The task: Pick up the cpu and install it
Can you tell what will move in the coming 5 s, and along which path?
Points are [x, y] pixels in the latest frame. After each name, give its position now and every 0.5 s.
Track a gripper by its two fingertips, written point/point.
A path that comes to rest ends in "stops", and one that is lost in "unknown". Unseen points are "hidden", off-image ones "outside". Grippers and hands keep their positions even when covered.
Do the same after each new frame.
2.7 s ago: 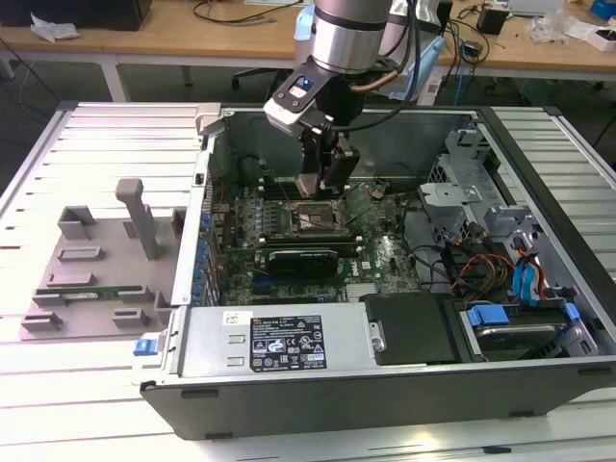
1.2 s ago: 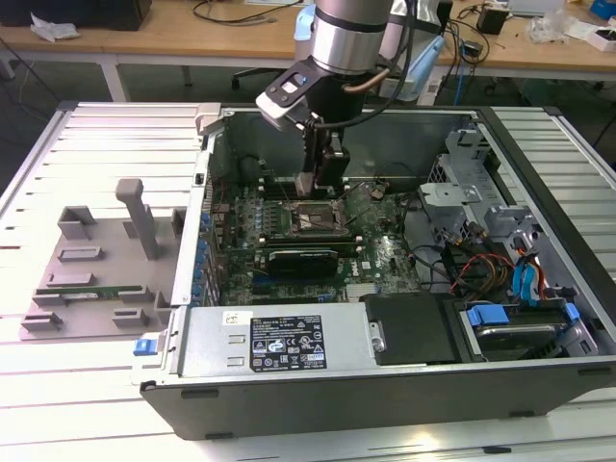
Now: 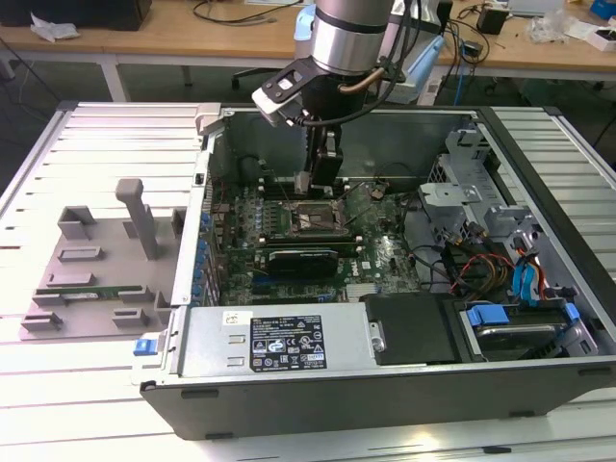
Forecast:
square silver CPU: [310, 183] [316, 184] [319, 186] [319, 187] [318, 190] [318, 191] [318, 193] [317, 196] stops
gripper: [313, 200]/[310, 180] [319, 201]/[317, 181] [322, 201]/[319, 181] [322, 203]/[319, 183] [322, 206]/[319, 186] [321, 207]/[319, 187] [321, 210]/[318, 190] stops

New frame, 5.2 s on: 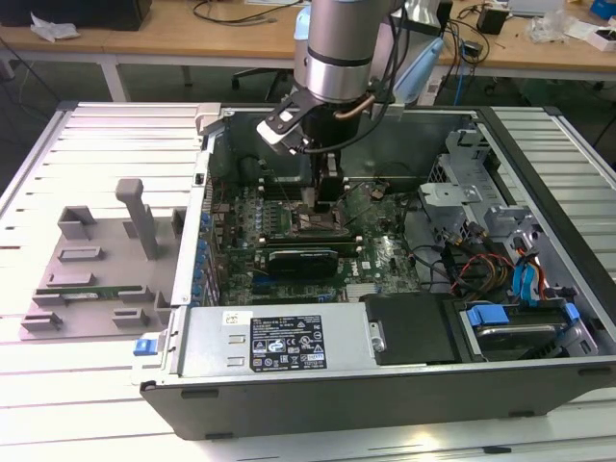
square silver CPU: [317, 198] [316, 201] [316, 203] [316, 205] [316, 207] [316, 209] [315, 210] stops
gripper: [319, 214]/[316, 195] [319, 218]/[315, 198] [318, 219]/[315, 200] [318, 221]/[315, 202] [318, 223]/[315, 203] [318, 224]/[314, 205] [318, 226]/[314, 206] stops

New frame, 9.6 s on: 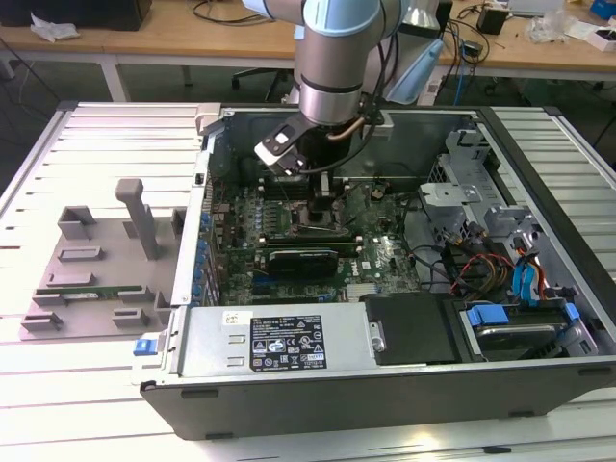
gripper: [313, 224]/[311, 211] [311, 222]/[311, 222] [312, 222]/[311, 222] [319, 222]/[318, 222] [320, 218]/[320, 218] [321, 211]/[321, 210] [322, 206]/[321, 206] [322, 200]/[322, 200] [323, 193]/[323, 192] [324, 186]/[324, 186] [325, 180]/[325, 179]

